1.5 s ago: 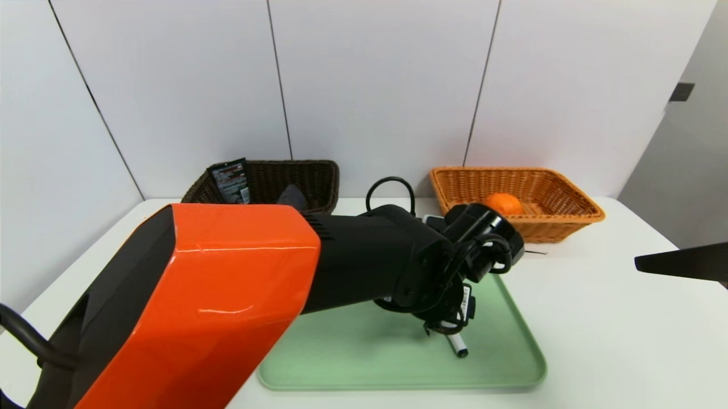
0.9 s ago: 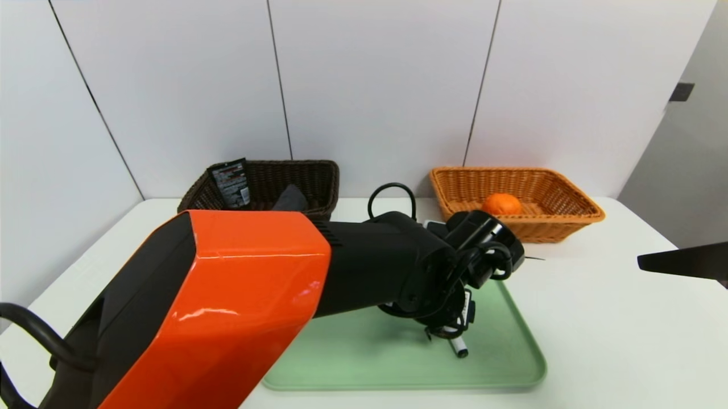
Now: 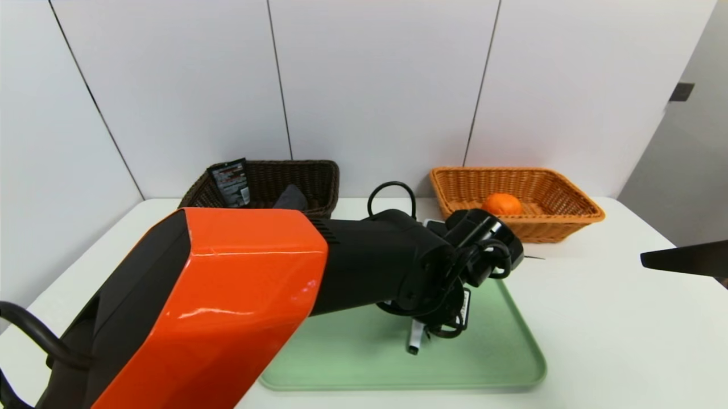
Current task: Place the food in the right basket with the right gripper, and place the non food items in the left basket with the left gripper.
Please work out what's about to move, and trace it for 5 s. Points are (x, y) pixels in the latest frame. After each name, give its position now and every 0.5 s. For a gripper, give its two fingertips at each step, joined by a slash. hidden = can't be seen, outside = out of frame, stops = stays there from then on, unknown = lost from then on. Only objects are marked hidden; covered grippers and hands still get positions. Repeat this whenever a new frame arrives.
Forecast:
white marker pen: (420, 325) (401, 298) (315, 203) (287, 149) (291, 173) (288, 188) (291, 197) (294, 206) stops
left gripper: (414, 325)/(428, 329) (395, 297)/(409, 301) (308, 200)/(322, 204) (278, 149)/(281, 158) (282, 173)/(286, 182) (280, 188)/(284, 197) (264, 187)/(267, 197) (247, 186)/(249, 197) (197, 215)/(198, 226) (120, 271)/(120, 282) (42, 327)/(41, 337)
right gripper: (640, 254)/(643, 266) (644, 254)/(647, 266) (647, 253)/(650, 265) (646, 251)/(648, 263) (640, 237)/(643, 249) (636, 242)/(638, 253) (636, 234)/(639, 245) (637, 225)/(639, 236) outside outside outside

